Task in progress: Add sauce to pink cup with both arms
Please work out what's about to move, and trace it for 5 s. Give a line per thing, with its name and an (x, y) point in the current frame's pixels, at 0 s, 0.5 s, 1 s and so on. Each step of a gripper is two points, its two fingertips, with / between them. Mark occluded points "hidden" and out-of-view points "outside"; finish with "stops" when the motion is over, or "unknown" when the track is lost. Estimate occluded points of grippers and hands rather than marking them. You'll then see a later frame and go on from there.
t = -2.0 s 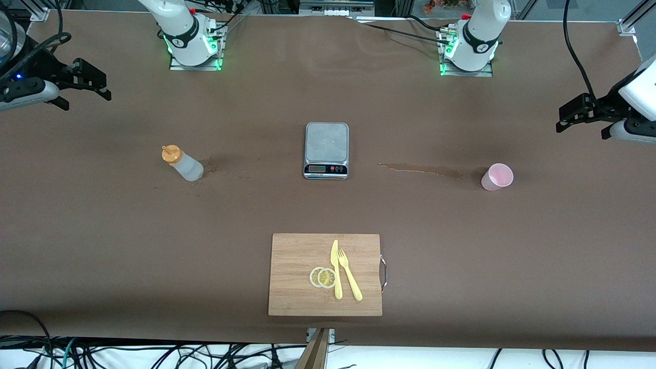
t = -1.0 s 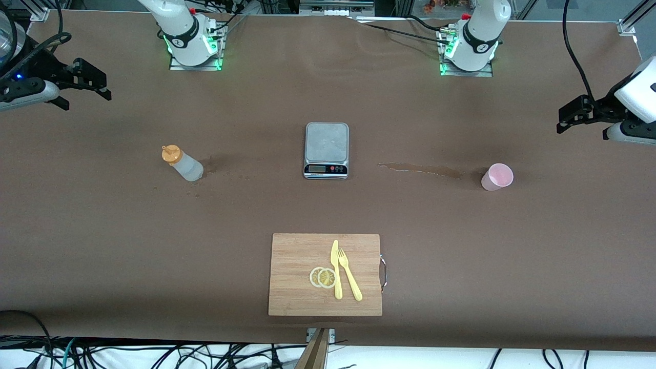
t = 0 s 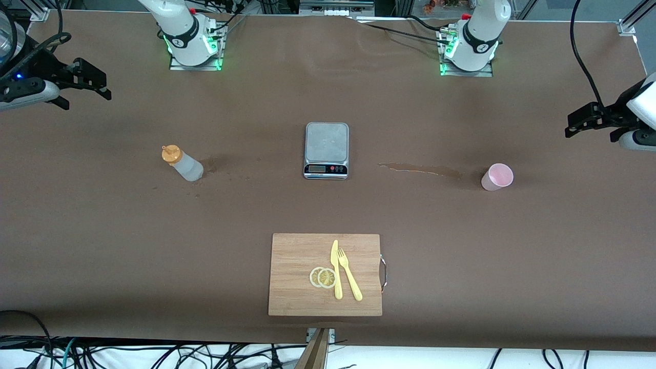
pink cup: (497, 177) (497, 177) (497, 177) (497, 177) (497, 177) (496, 177) (489, 175) (482, 172) (413, 156) (342, 151) hidden
robot's left gripper: (568, 133)/(609, 137) (560, 130)/(601, 134) (538, 146)/(574, 150) (512, 169)/(543, 172) (503, 173)/(531, 176) (500, 179)/(520, 181) (507, 179)/(509, 179) (492, 174)/(493, 175) (427, 158)/(428, 158) (354, 150)/(355, 150) (335, 140)/(337, 140)

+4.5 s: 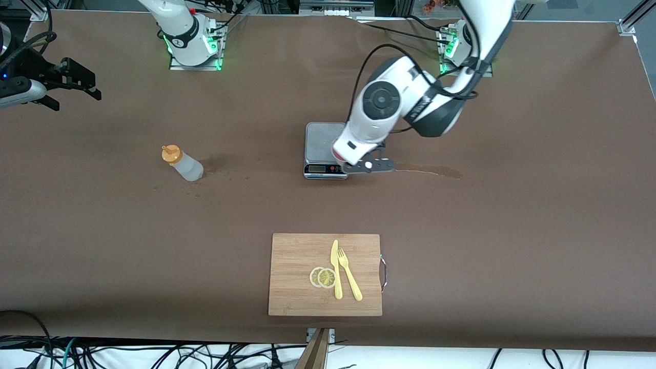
pink cup: (342, 151) hidden hidden (326, 142) stops
robot's left gripper: (356, 151)/(358, 150) (335, 140)/(337, 139) (333, 141)/(337, 141) (329, 138)/(352, 136) (363, 120)/(397, 113) (423, 140)/(460, 131) (490, 144)/(528, 138) (524, 130)/(564, 131) stops
robot's right gripper: (60, 107)/(98, 97) (64, 108)/(102, 99) (67, 108)/(105, 99) (70, 110)/(106, 98) (71, 131)/(98, 107) (89, 157)/(101, 126) (126, 165)/(130, 135) (150, 160)/(149, 132) (169, 169)/(169, 143) (181, 179)/(182, 153) (189, 179)/(189, 159)

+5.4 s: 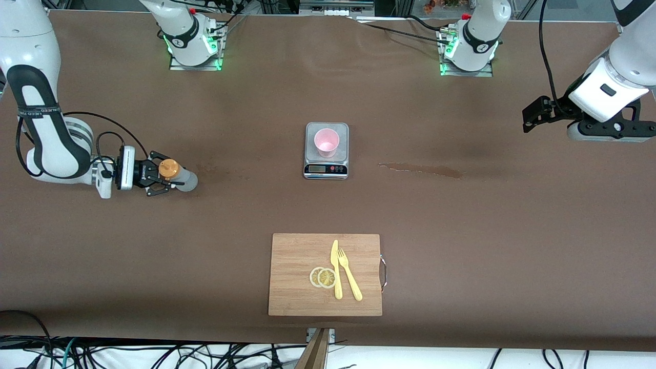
sauce bottle with orange cap: (179, 176) (180, 177) (199, 166) (216, 155) (244, 144) (256, 131) (262, 125) (270, 127) (274, 128) stops
robot's right gripper: (184, 183)/(185, 170) (182, 185)/(183, 172) (200, 172)/(202, 160) (212, 163)/(215, 151) (230, 154)/(233, 142) (252, 139)/(255, 127) (257, 131)/(260, 120) (262, 132)/(266, 121) (267, 134)/(270, 123) stops

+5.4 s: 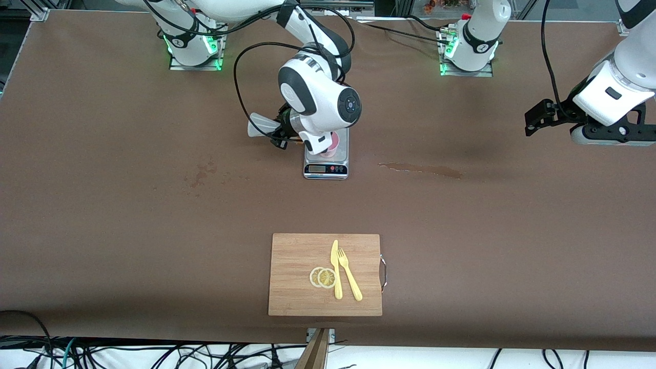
sauce bottle with orange cap: (279, 129) (280, 128) (282, 128) (283, 127) (281, 128) hidden hidden hidden (161, 150) (157, 156) (165, 165)
robot's right gripper: (269, 135)/(272, 124) (271, 135)/(273, 124) (272, 134)/(275, 122) (272, 134)/(274, 123) (271, 135)/(273, 124) (275, 134)/(279, 123) (259, 139)/(264, 126) (218, 150)/(221, 137) (170, 155)/(170, 141) (157, 160)/(156, 148) (171, 170)/(169, 160)

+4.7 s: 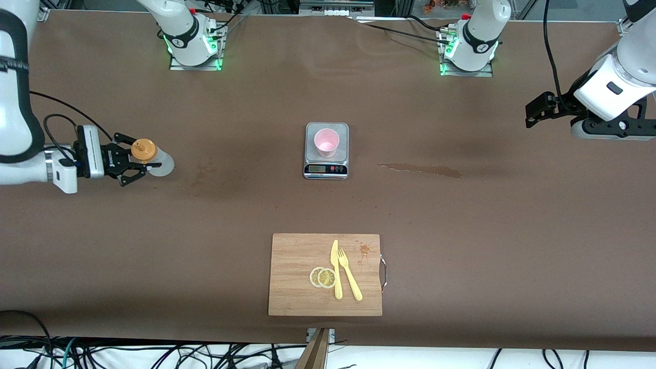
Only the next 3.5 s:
sauce bottle with orange cap: (155, 159) (171, 167) (181, 171) stops
robot's right gripper: (161, 164)/(159, 153) (178, 172)/(176, 162) (187, 175)/(185, 165) (182, 184)/(176, 159) (152, 181)/(147, 155) (104, 171)/(106, 140) (73, 144)/(93, 113) (61, 115)/(98, 99)

